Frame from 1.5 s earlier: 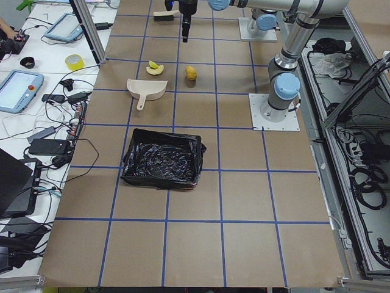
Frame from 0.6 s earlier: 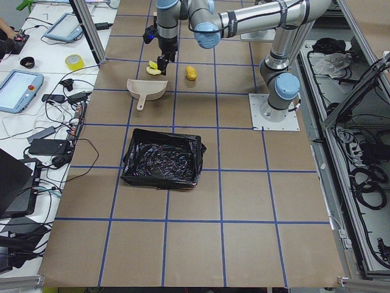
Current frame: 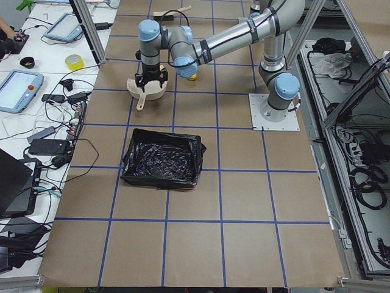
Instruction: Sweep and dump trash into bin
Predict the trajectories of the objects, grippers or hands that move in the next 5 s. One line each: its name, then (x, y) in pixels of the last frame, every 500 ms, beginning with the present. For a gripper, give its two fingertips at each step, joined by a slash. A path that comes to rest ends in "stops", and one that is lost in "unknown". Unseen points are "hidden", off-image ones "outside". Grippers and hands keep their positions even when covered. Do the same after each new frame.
hand brush with black bristles: (168, 15) (168, 15) (168, 15) (168, 15) (168, 15) (168, 15) (168, 15) (168, 13) (166, 19) (165, 34) (163, 49)
robot's left gripper: (144, 92)/(160, 89) (138, 98)/(154, 99) (135, 97)/(150, 99) (135, 98)/(150, 99) (138, 99)/(153, 100) (143, 100)/(156, 100) (146, 101)/(156, 100) (150, 100)/(151, 100) stops
robot's right gripper: outside (179, 4)/outside (181, 10)/(177, 3) (183, 13)/(180, 7) (184, 15)/(181, 9) (184, 15)/(182, 11) (184, 15)/(183, 13) (184, 12)/(184, 10) (181, 20)/(181, 17) (181, 34)/(181, 32) (181, 51)/(181, 49)

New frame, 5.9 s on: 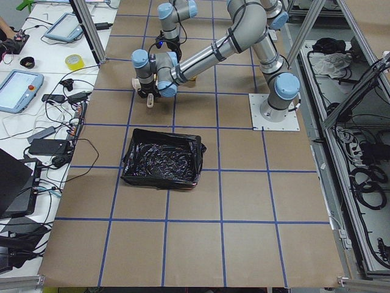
beige dustpan: (151, 88) (152, 88) (154, 88) (158, 89) (162, 91) (171, 92) (178, 92) (182, 92) (182, 92) (181, 92) (177, 93)
hand brush with black bristles: (163, 63) hidden hidden hidden (182, 49) (192, 56) (195, 64) (194, 70) (191, 75) (188, 79) (183, 65)
yellow sponge: hidden hidden hidden hidden (167, 88) (176, 89) (183, 89) (187, 90) hidden hidden hidden
curved croissant: hidden hidden hidden hidden (167, 92) (176, 92) (183, 93) (186, 93) (186, 93) (186, 93) hidden
robot's left gripper: (152, 100)/(154, 100) (153, 100)/(155, 100) (153, 100)/(155, 100) (154, 105)/(155, 105) (159, 105)/(161, 105) (171, 106)/(172, 106) (179, 106)/(181, 106) stops
robot's right gripper: (179, 68)/(180, 65) (177, 81)/(178, 78) (178, 71)/(179, 69) (180, 56)/(181, 54) (196, 53)/(197, 50) (211, 57)/(212, 54) (213, 65)/(214, 62) (209, 73)/(210, 71) (206, 82)/(208, 80) (204, 87)/(206, 85) (203, 81)/(205, 79)

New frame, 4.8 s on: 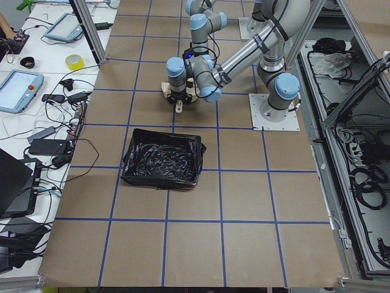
beige dustpan: (180, 92) (174, 94) (168, 96) (163, 102) (160, 126) (159, 145) (162, 152) (166, 159) (164, 158) (156, 148) (146, 120)
hand brush with black bristles: (188, 78) (178, 51) (169, 24) (161, 4) (161, 7) (162, 9) (163, 11) stops
yellow sponge: hidden hidden hidden hidden hidden (159, 148) (159, 152) (160, 156) (160, 159) stops
yellow-orange potato: hidden hidden hidden (154, 97) (153, 121) (152, 138) (152, 141) (152, 143) stops
robot's left gripper: (180, 106)/(182, 106) (178, 107)/(180, 107) (174, 109)/(176, 109) (167, 119)/(169, 118) (175, 146)/(177, 145) (179, 162)/(181, 161) (189, 172)/(190, 171) (187, 170)/(189, 169) (170, 172)/(173, 172) (158, 163)/(161, 162) (141, 133)/(143, 133)
robot's right gripper: (204, 86)/(206, 84) (199, 69)/(201, 67) (186, 29)/(188, 26) (179, 4)/(180, 2) (178, 7)/(179, 5) (177, 13)/(177, 11) (178, 12)/(178, 10) (179, 13)/(179, 11) stops

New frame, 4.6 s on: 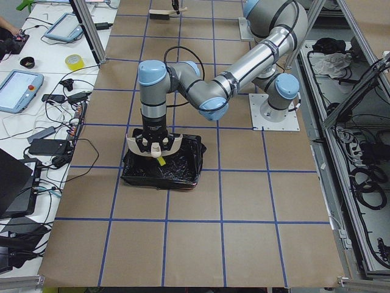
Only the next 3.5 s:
beige dustpan: (154, 145) (143, 112) (137, 88) (144, 86) (148, 89) stops
robot's left gripper: (155, 158)/(158, 158) (137, 122)/(139, 122) (137, 104)/(139, 104) (144, 98)/(145, 98) (147, 100)/(149, 100) (147, 101)/(150, 101) (142, 98)/(155, 98) (149, 81)/(163, 77)
robot's right gripper: (179, 16)/(179, 14) (178, 16)/(178, 12) (176, 14)/(177, 7) (174, 3)/outside outside outside outside outside

